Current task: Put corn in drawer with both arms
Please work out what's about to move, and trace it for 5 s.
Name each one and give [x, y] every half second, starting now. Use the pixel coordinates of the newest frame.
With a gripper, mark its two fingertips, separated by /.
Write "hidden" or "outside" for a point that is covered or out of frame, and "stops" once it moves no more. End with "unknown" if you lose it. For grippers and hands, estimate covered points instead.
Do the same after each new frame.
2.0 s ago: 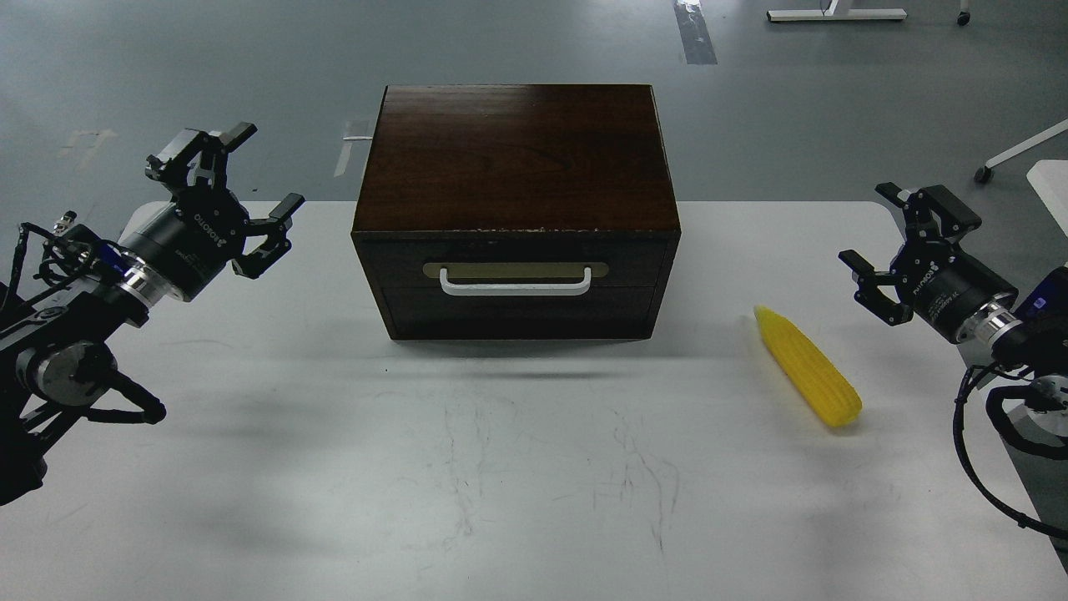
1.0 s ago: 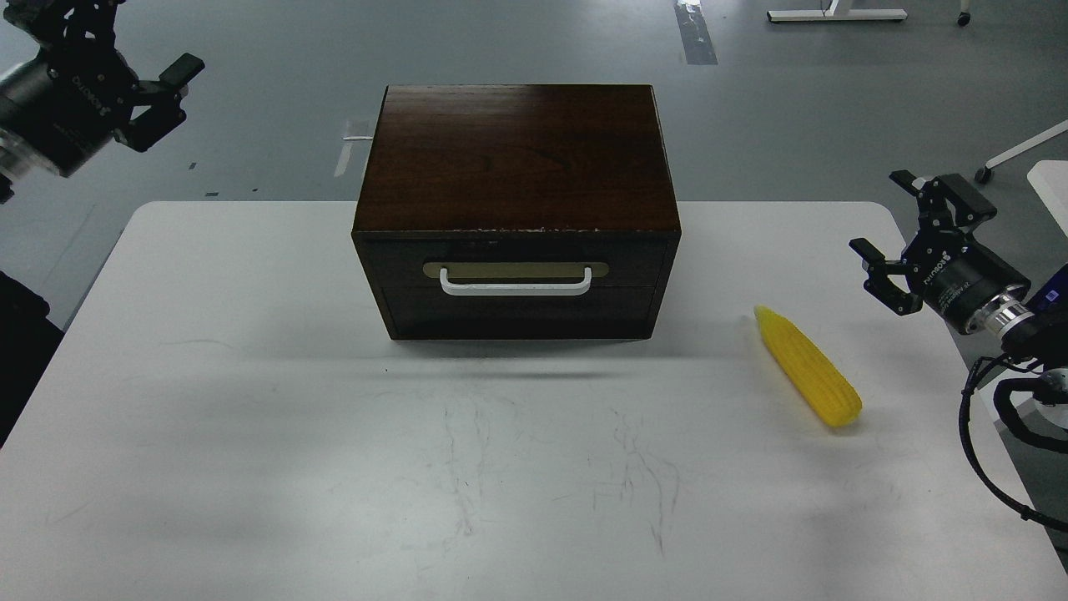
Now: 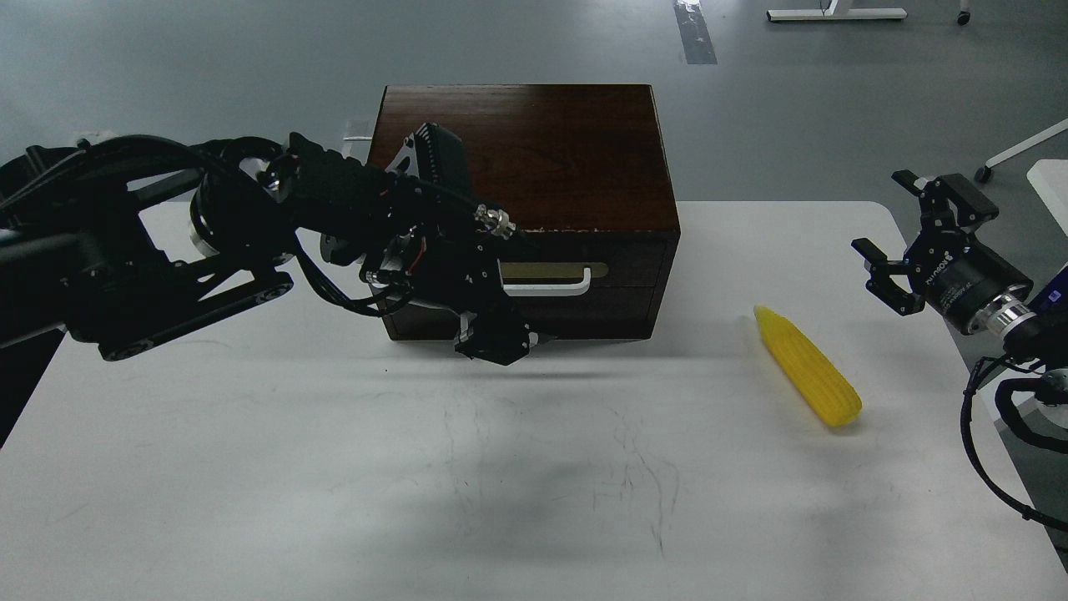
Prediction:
wooden drawer with white handle: [516, 267] [516, 267] [516, 267] [516, 267] [516, 268] [516, 274] [516, 293] [511, 307] [510, 313] [525, 319] [521, 319]
robot's left gripper: [544, 339]/[528, 263] [530, 351]/[516, 276] [529, 346]/[512, 275] [526, 349]/[510, 280] [526, 353]/[509, 285] [524, 366]/[510, 297] [547, 415]/[541, 339] [534, 456]/[534, 374] [527, 468]/[528, 386] [556, 476]/[560, 392] [556, 458]/[559, 374]

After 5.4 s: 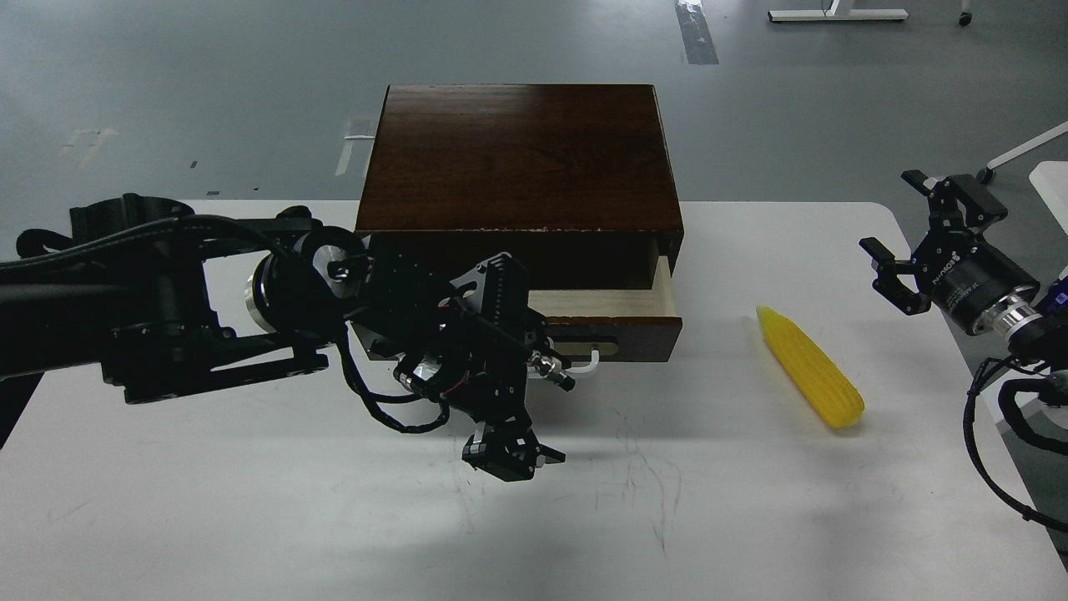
yellow corn cob: [809, 367] [809, 367] [809, 367] [809, 367] [809, 367] [809, 367] [809, 367] [809, 367] [808, 366] [794, 331] [733, 180]
robot's left gripper: [556, 454]/[561, 370] [657, 383]/[643, 290] outside [295, 33]/[336, 111] [265, 81]/[306, 148] [251, 64]/[299, 132] stops
robot's right gripper: [910, 176]/[868, 238] [914, 176]/[873, 238] [928, 169]/[884, 231] [985, 157]/[938, 221] [923, 168]/[913, 230] [825, 308]/[866, 324] [826, 342]/[872, 350] [798, 358]/[840, 363] [807, 372]/[819, 373] [803, 340]/[805, 340] [758, 156]/[761, 155]

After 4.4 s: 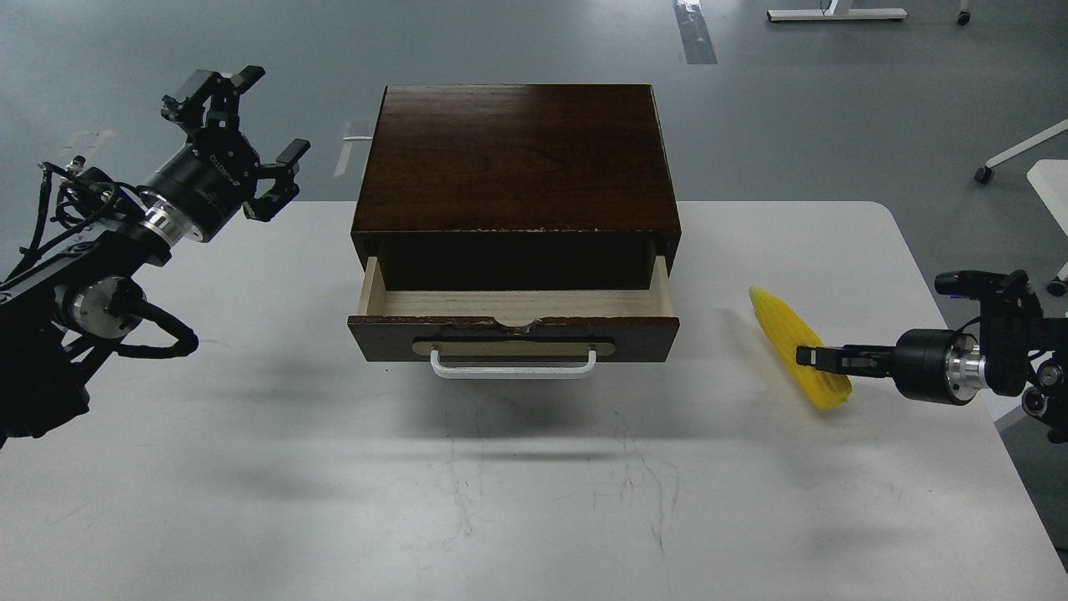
yellow corn cob: [801, 349] [740, 198] [634, 178] [504, 247] [520, 273] [526, 285] [534, 294] [544, 302] stops
robot's left gripper: [248, 64]/[295, 132] [250, 62]/[297, 130] [234, 56]/[283, 124] [224, 54]/[273, 123] [216, 54]/[266, 123] [215, 55]/[265, 123] [214, 55]/[264, 123] [213, 54]/[263, 123] [211, 54]/[261, 123] [213, 54]/[263, 123] [225, 77]/[272, 143]
robot's right gripper: [804, 356]/[806, 356] [770, 167]/[773, 166] [580, 186]/[583, 182] [541, 253]/[542, 249] [553, 296]/[557, 279] [553, 306]/[560, 278] [554, 312]/[563, 274] [554, 313]/[564, 273] [524, 259]/[539, 213] [569, 63]/[617, 64] [774, 30]/[755, 100]

